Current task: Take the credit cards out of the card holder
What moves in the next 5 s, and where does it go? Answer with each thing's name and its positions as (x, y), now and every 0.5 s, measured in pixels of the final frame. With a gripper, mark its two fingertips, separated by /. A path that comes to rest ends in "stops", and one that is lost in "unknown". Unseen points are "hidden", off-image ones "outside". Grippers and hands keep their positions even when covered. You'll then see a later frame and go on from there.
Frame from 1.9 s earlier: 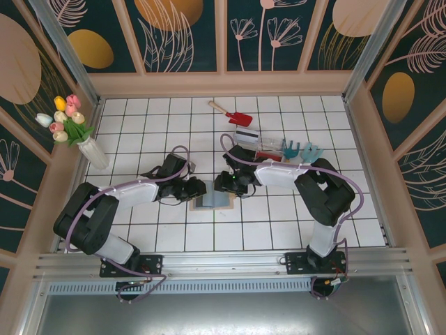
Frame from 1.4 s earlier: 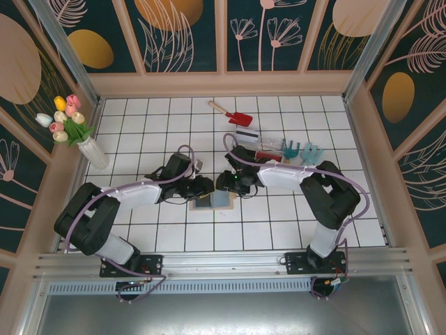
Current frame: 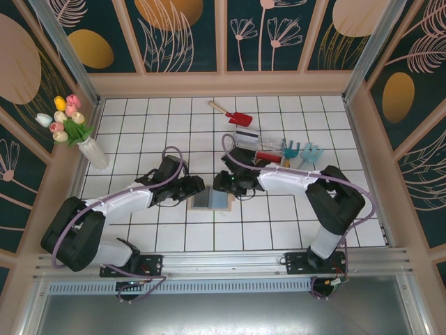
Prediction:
black credit card: (201, 197) (201, 197) (202, 197) (204, 197) (207, 197) (207, 197) (209, 197) (217, 197) stops
robot's left gripper: (195, 185)/(204, 181) (194, 189)/(203, 185) (195, 190)/(204, 186) (199, 189)/(207, 186) (205, 188)/(212, 185) (213, 191)/(220, 187) (210, 188)/(219, 184) (205, 182)/(213, 178) (207, 187)/(212, 184) (208, 189)/(213, 187) (207, 191)/(213, 189)
robot's right gripper: (215, 186)/(224, 188) (214, 191)/(223, 192) (213, 191)/(223, 192) (213, 191)/(222, 192) (215, 185)/(225, 187) (222, 171)/(241, 178) (227, 168)/(244, 174) (225, 178)/(235, 181) (220, 190)/(224, 191) (221, 195)/(225, 196) (221, 195)/(224, 195)

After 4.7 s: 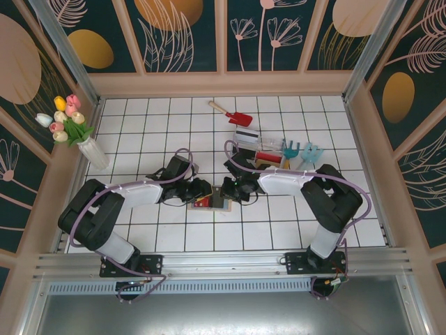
black credit card: (217, 198) (216, 198) (216, 198) (216, 197) (214, 196) (204, 194) (207, 173) (217, 150) (224, 146) (232, 143) (240, 139)
robot's left gripper: (208, 189)/(213, 187) (207, 191)/(213, 189) (209, 192)/(214, 190) (211, 191)/(213, 190) (209, 189)/(210, 189) (201, 187)/(201, 187) (202, 166)/(202, 166) (209, 144)/(210, 144) (210, 140)/(210, 140) (196, 150)/(208, 141) (179, 161)/(200, 156)
robot's right gripper: (221, 195)/(224, 195) (220, 194)/(224, 195) (220, 195)/(223, 196) (220, 195)/(223, 196) (220, 195)/(223, 195) (219, 193)/(223, 194) (215, 157)/(227, 163) (222, 138)/(224, 142) (223, 139)/(223, 139) (229, 141)/(229, 141) (242, 133)/(243, 133)

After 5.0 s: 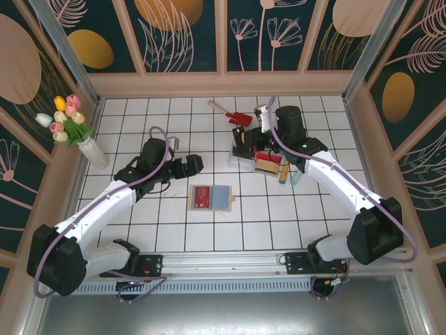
black credit card: (240, 139) (242, 146) (243, 149) stops
robot's left gripper: (179, 161)/(200, 156) (174, 164)/(196, 159) (173, 158)/(195, 151) (175, 161)/(197, 154) (177, 161)/(199, 154) (179, 162)/(200, 155) (180, 163)/(201, 156) (180, 175)/(196, 169) (180, 184)/(193, 179) (189, 186)/(193, 184) (190, 190)/(193, 189)
robot's right gripper: (242, 133)/(243, 133) (244, 145)/(244, 145) (240, 142)/(240, 142) (242, 147)/(242, 146) (240, 145)/(240, 145) (239, 145)/(239, 143) (236, 139)/(238, 134) (217, 139)/(224, 136) (199, 176)/(209, 178) (209, 192)/(213, 193) (205, 191)/(209, 192)

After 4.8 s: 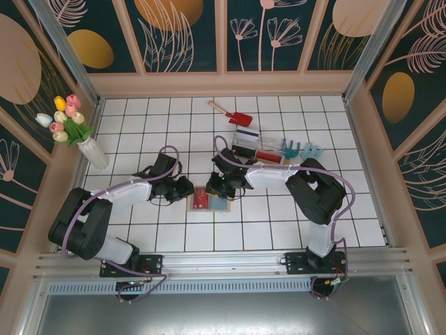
red credit card: (201, 198) (201, 198) (201, 198) (200, 199) (200, 199) (201, 200) (201, 200) (201, 200) (208, 200) (213, 198) (218, 177)
robot's left gripper: (191, 187)/(193, 186) (191, 191)/(193, 189) (191, 190)/(194, 189) (191, 190)/(193, 189) (194, 182)/(196, 180) (196, 188)/(199, 187) (196, 188)/(199, 187) (196, 188)/(199, 187) (195, 188)/(199, 187) (195, 185)/(201, 182) (206, 171)/(215, 164)
robot's right gripper: (206, 191)/(209, 192) (204, 193)/(207, 194) (204, 195)/(208, 196) (205, 196)/(207, 196) (206, 196)/(206, 196) (207, 197)/(208, 197) (205, 198)/(209, 199) (206, 199)/(208, 200) (214, 198)/(214, 199) (218, 193)/(218, 193) (224, 175)/(224, 175)

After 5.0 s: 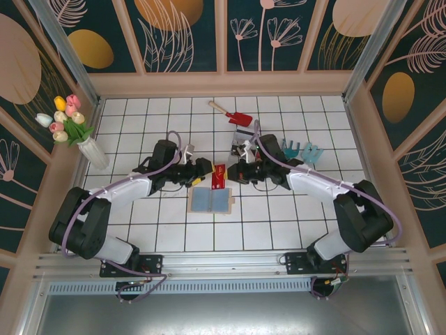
red credit card: (218, 177) (216, 169) (214, 162) (213, 158) (223, 149) (247, 135) (262, 146) (266, 150) (267, 153) stops
robot's left gripper: (206, 171)/(215, 164) (214, 156)/(216, 154) (211, 145)/(211, 145) (210, 144)/(211, 144) (208, 145)/(212, 139) (178, 161)/(194, 150) (172, 167)/(190, 158) (173, 169)/(191, 160) (173, 170)/(191, 161) (174, 173)/(192, 164) (174, 174)/(192, 165)
robot's right gripper: (224, 175)/(224, 175) (222, 169)/(222, 169) (222, 153)/(223, 155) (219, 149)/(219, 150) (217, 144)/(217, 144) (251, 126)/(251, 126) (259, 141)/(259, 140) (258, 146)/(258, 146) (261, 148)/(261, 148) (261, 149)/(261, 149) (261, 153)/(261, 153)

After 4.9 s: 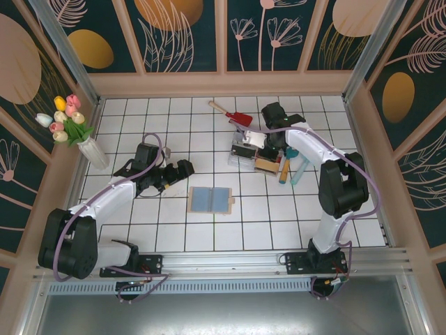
robot's left gripper: (174, 174)/(192, 165) (175, 174)/(192, 166) (175, 174)/(192, 165) (172, 180)/(189, 171) (184, 188)/(199, 180) (190, 192)/(198, 188) (192, 193)/(198, 191) (198, 192)/(200, 191) (204, 189)/(204, 189) (200, 186)/(207, 183) (168, 151)/(190, 144)
robot's right gripper: (261, 152)/(261, 152) (260, 154)/(260, 152) (259, 151)/(261, 147) (257, 132)/(261, 129) (235, 146)/(246, 147) (220, 178)/(231, 181) (220, 190)/(230, 192) (219, 192)/(228, 194) (218, 192)/(226, 194) (217, 182)/(227, 183) (246, 123)/(271, 124)

